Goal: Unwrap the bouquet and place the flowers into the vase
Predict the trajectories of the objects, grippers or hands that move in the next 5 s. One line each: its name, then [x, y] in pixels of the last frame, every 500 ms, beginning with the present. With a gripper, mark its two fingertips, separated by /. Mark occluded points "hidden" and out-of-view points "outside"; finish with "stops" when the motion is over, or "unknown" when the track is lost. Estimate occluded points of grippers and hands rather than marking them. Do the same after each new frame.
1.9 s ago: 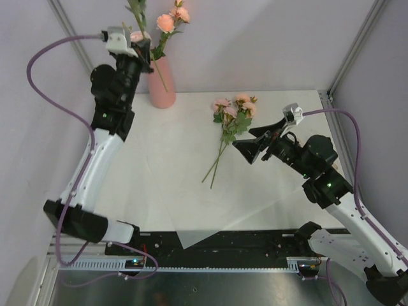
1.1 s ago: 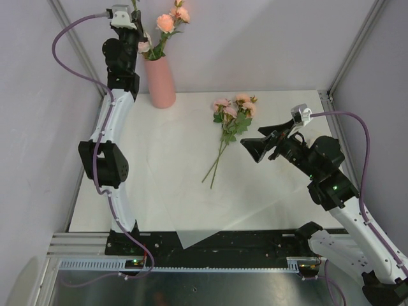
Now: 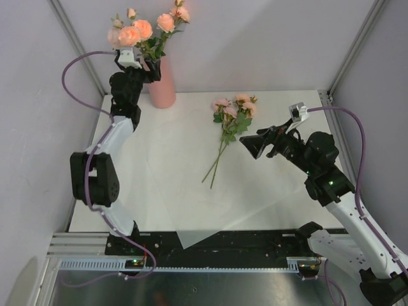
peach rose stem: [235, 126] [235, 126] [235, 126] [235, 126] [235, 126] [235, 125] [238, 118] [243, 111] [238, 124] [238, 127] [237, 131]
robot's left gripper: [140, 59]/[158, 60] [134, 89]/[155, 87] [152, 146]/[170, 146] [155, 149]/[173, 150] [156, 150]/[173, 151] [156, 151]/[173, 151] [155, 150]/[173, 150] [163, 153]/[178, 153] stops
robot's right gripper: [241, 137]/[257, 130] [240, 139]/[256, 142] [232, 140]/[238, 143] [235, 135]/[239, 138] [232, 131]/[234, 135] [233, 131]/[234, 132] [234, 125]/[234, 125] [239, 118]/[239, 118] [238, 130]/[238, 130] [237, 127]/[237, 127] [234, 131]/[237, 135]

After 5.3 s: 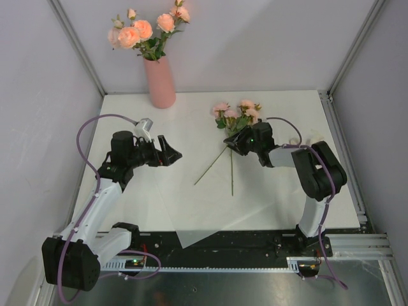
peach rose stem: [237, 131] [238, 131] [240, 130] [242, 115] [212, 109] [186, 120] [182, 120] [148, 66] [134, 16] [135, 6] [139, 14]
robot's left gripper: [166, 154]/[181, 155] [166, 154]/[181, 154] [166, 154]/[181, 154] [166, 154]/[181, 155] [175, 145]/[187, 147] [188, 142]/[193, 144] [192, 142]/[192, 142] [166, 93]/[166, 93] [140, 21]/[140, 21] outside [144, 9]/[144, 9]
robot's right gripper: [226, 140]/[229, 145] [226, 143]/[230, 149] [227, 144]/[227, 144] [227, 131]/[227, 131] [207, 136]/[207, 136] [187, 160]/[187, 160] [186, 164]/[189, 160] [211, 156]/[224, 150] [230, 152]/[245, 148] stops

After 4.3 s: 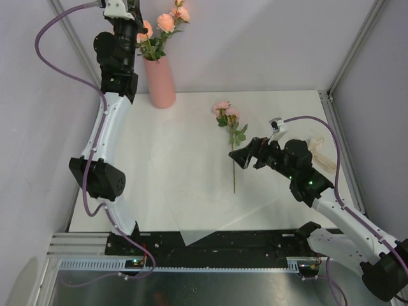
peach rose stem: [134, 3] [138, 12] [142, 20] [146, 28] [149, 32] [151, 37] [154, 41] [153, 35] [153, 33] [153, 38] [153, 40]
robot's left gripper: outside [144, 4]/[144, 4] [152, 22]/[152, 22] [153, 31]/[155, 31] [148, 45]/[165, 45] [148, 75]/[167, 74] [144, 42]/[162, 45] [153, 14]/[167, 16] [154, 32]/[166, 31] [151, 44]/[163, 44] [147, 109]/[164, 110]
robot's right gripper: [230, 153]/[245, 149] [231, 151]/[245, 147] [230, 151]/[244, 147] [231, 151]/[245, 147] [231, 151]/[245, 148] [230, 154]/[243, 151] [229, 156]/[242, 153] [229, 157]/[241, 154] [231, 157]/[245, 154] [234, 155]/[250, 156] [237, 154]/[249, 156]

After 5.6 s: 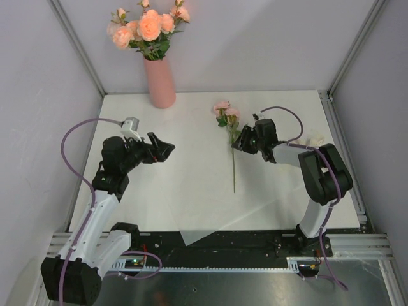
pink rose stem: [231, 132] [229, 131] [229, 131] [229, 130] [228, 130] [222, 126] [205, 123] [189, 128] [184, 127] [184, 124] [173, 102]
robot's left gripper: [157, 146]/[173, 146] [151, 147]/[168, 143] [151, 147]/[168, 144] [152, 147]/[169, 144] [155, 148]/[172, 146] [164, 147]/[177, 146] [176, 137]/[183, 137] [186, 135]/[192, 137] [187, 139]/[191, 139] [191, 136]/[191, 136] [190, 131]/[190, 131]
robot's right gripper: [232, 146]/[238, 147] [230, 148]/[234, 149] [228, 147]/[232, 148] [228, 147]/[231, 149] [229, 148]/[229, 148] [227, 140]/[227, 140] [211, 150]/[211, 150] [199, 155]/[199, 155] [195, 157]/[195, 157] [193, 156]/[193, 156] [195, 158]/[202, 154]

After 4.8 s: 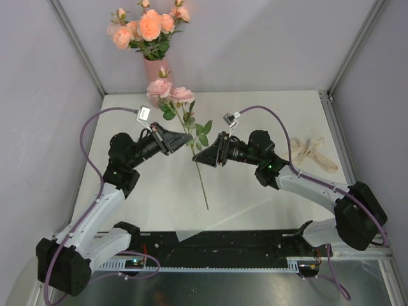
peach rose stem: [153, 40] [153, 40] [153, 40] [153, 40] [153, 41] [151, 38] [149, 35] [152, 37] [156, 40] [151, 36] [146, 32]
pink rose stem: [185, 120] [150, 64] [118, 10] [125, 14] [128, 18] [130, 22] [129, 24] [127, 19] [128, 17] [133, 23] [136, 27]
robot's left gripper: [191, 135]/[191, 135] [167, 91]/[167, 91] [121, 18]/[121, 18] [125, 12]/[125, 12] [131, 15]/[131, 15] [136, 25]/[136, 25] [137, 24]/[137, 24] [132, 15]/[132, 15] [133, 15]/[133, 15] [136, 20]/[136, 20] [141, 27]/[141, 27]
robot's right gripper: [193, 157]/[196, 155] [205, 156]/[214, 147] [214, 153]/[226, 145] [220, 148]/[232, 141] stops

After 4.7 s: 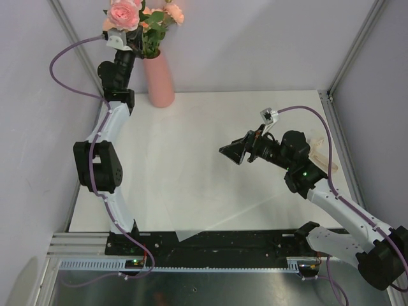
pink rose stem: [137, 28] [135, 26] [131, 18] [131, 18] [134, 23] [138, 27] [146, 36] [148, 44] [149, 48] stops
robot's left gripper: [140, 26]/[140, 26] [139, 24]/[139, 24] [135, 12]/[135, 12] [137, 11]/[137, 11] [140, 20]/[140, 20] [144, 28]/[144, 28] [151, 44]/[151, 44] [151, 51]/[153, 51] [146, 71]/[162, 72] [145, 95]/[163, 96] [159, 126]/[173, 129]
robot's right gripper: [220, 148]/[232, 142] [220, 149]/[231, 143] [219, 149]/[231, 143] [219, 149]/[231, 143] [219, 149]/[231, 143] [219, 148]/[231, 142] [219, 148]/[231, 142] [220, 148]/[231, 142] [221, 148]/[232, 142] [228, 150]/[242, 149] [244, 149]/[262, 152]

